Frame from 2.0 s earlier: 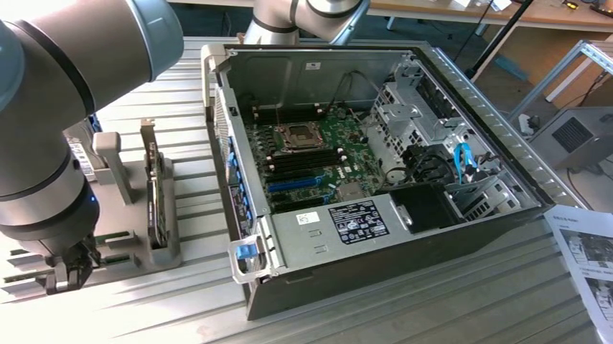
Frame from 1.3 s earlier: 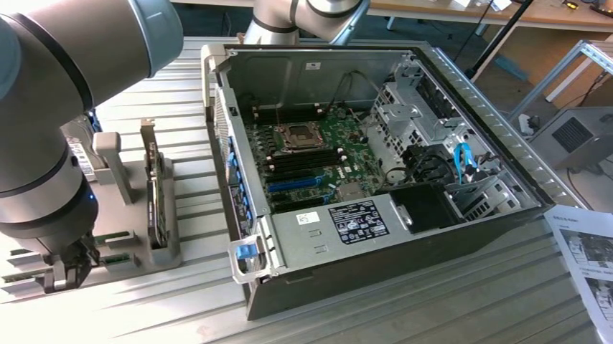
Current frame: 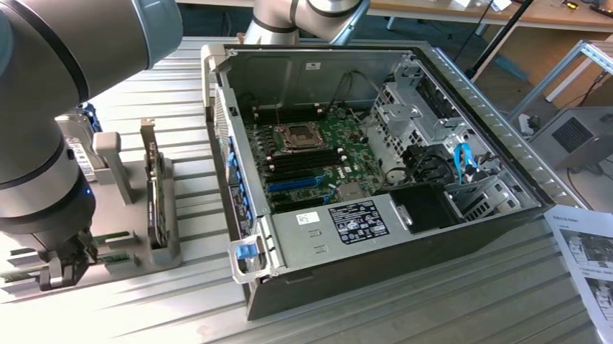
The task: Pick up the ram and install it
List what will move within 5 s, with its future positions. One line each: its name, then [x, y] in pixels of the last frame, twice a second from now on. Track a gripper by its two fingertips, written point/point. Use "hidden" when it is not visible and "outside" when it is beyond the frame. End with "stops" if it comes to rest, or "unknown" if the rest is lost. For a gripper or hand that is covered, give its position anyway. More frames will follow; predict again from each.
green RAM stick: [63, 266] [61, 265] [59, 263] [57, 261] [54, 258] [52, 255] [50, 253] [48, 250] [46, 248] [43, 246] [40, 243]
gripper: [91, 263]/[91, 264] [90, 262]/[90, 263] [89, 260]/[88, 261] [86, 258]/[86, 259] [85, 256]/[85, 257] [83, 253]/[83, 255] [81, 251]/[80, 252] [78, 248]/[78, 250] [76, 246]/[76, 247] [73, 242]/[73, 244] [71, 239]/[70, 241]

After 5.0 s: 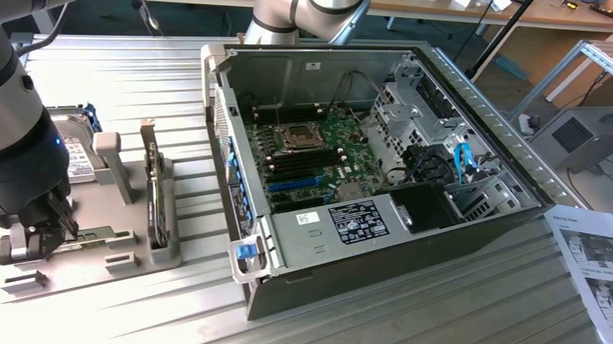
green RAM stick: [40, 243] [38, 239] [35, 235] [32, 232] [29, 228] [27, 224] [23, 220] [19, 215] [15, 209] stops
gripper: [71, 239]/[70, 241] [67, 236]/[67, 237] [64, 231]/[64, 233] [61, 228]/[61, 230] [58, 225]/[58, 226] [54, 220]/[54, 222] [51, 216]/[50, 218] [45, 210]/[45, 211] [40, 205]/[40, 206] [38, 201]/[38, 203] [37, 201]/[37, 202]

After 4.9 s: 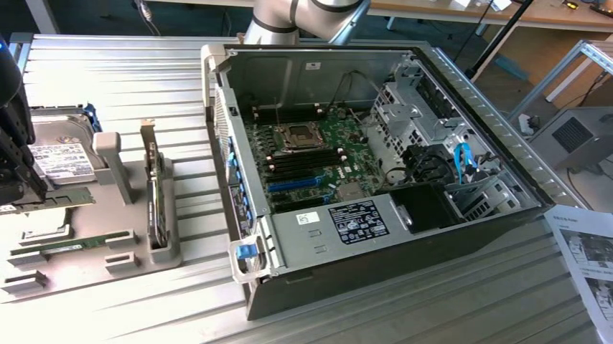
green RAM stick: [12, 206] [15, 205] [23, 204] [37, 202] [49, 200] [58, 199] [68, 197] [78, 196] [87, 194] [97, 193] [107, 192]
gripper: [37, 201]/[37, 202] [37, 201]/[37, 202] [46, 199]/[45, 201] [63, 197]/[63, 198] [77, 195]/[77, 196] [88, 193]/[88, 195] [98, 192]/[98, 193] [108, 190]/[108, 192] [120, 188]/[120, 190] [129, 187]/[129, 189] [138, 186]/[138, 187]

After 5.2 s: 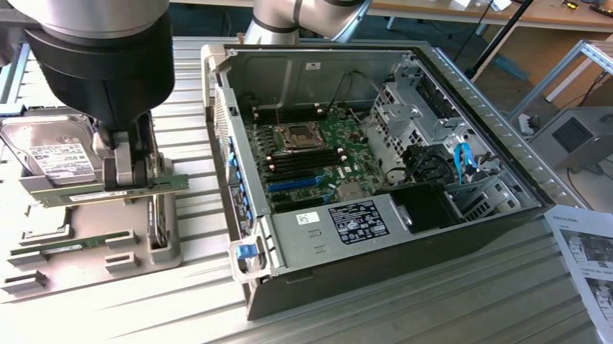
green RAM stick: [111, 191] [121, 190] [131, 188] [142, 187] [151, 186] [157, 185] stops
gripper: [143, 185]/[143, 186] [153, 184]/[153, 185] [162, 182]/[162, 184] [172, 181]/[172, 182] [181, 179]/[181, 181] [186, 179]/[186, 180] [186, 179]/[186, 180] [186, 177]/[186, 179] [186, 176]/[186, 178] [186, 176]/[186, 177] [192, 175]/[192, 177]

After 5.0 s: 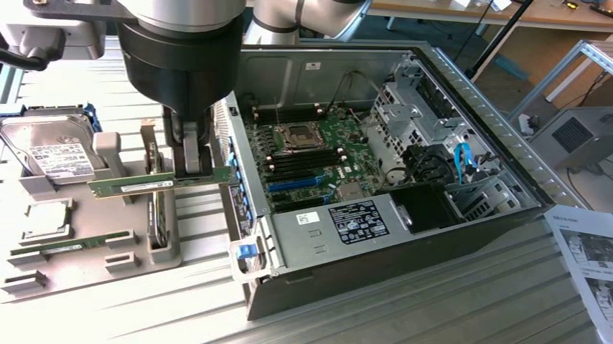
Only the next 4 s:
green RAM stick: [161, 183] [172, 181] [183, 180] [194, 179] [206, 177] [217, 176] [228, 174] [239, 173] [249, 171]
gripper: [192, 175]/[192, 177] [201, 174]/[201, 175] [211, 172]/[211, 174] [221, 171]/[221, 172] [233, 169]/[233, 171] [243, 168]/[244, 169] [253, 166]/[254, 168] [263, 165]/[264, 166] [274, 163]/[275, 165]

